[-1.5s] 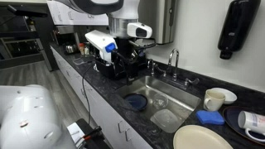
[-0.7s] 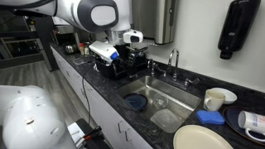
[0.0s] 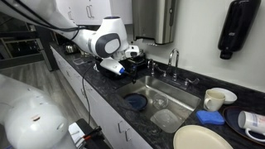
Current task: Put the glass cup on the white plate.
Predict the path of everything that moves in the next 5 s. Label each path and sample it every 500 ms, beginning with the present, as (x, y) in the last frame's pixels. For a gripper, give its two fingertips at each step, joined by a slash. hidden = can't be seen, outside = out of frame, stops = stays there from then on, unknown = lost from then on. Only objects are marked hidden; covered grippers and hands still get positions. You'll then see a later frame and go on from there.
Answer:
gripper: (135, 82)/(124, 77) (135, 81)/(124, 77) (140, 84)/(131, 81) (149, 87)/(140, 84) (152, 90)/(143, 86) (155, 92)/(146, 88) (155, 91)/(146, 87) (157, 94)/(149, 88) (157, 97)/(149, 92) (156, 98)/(152, 96) (155, 97)/(154, 96)

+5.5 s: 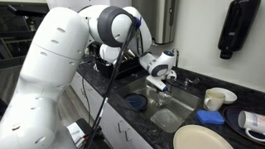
clear glass cup: (164, 97) (162, 89) (162, 87) (167, 87) (173, 88) (189, 95) (201, 97) (207, 101) (217, 110) (217, 111) (219, 112)
gripper: (158, 93)/(157, 92) (154, 86)/(154, 86) (155, 83)/(154, 82) (154, 83)/(153, 83) (165, 83)/(164, 83) (183, 89)/(182, 88) (192, 91)/(192, 90) (195, 94)/(194, 93) (203, 103)/(202, 103) stops

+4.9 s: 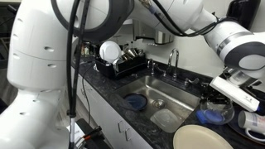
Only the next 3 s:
clear glass cup: (217, 111) (222, 113) (222, 120) (220, 130) (217, 135) (213, 136) (209, 138)
gripper: (203, 104)/(202, 103) (205, 105)/(204, 104) (211, 113)/(210, 112) (207, 125)/(206, 124) (197, 128)/(196, 127) (202, 135)/(194, 125) (218, 131)/(198, 112)

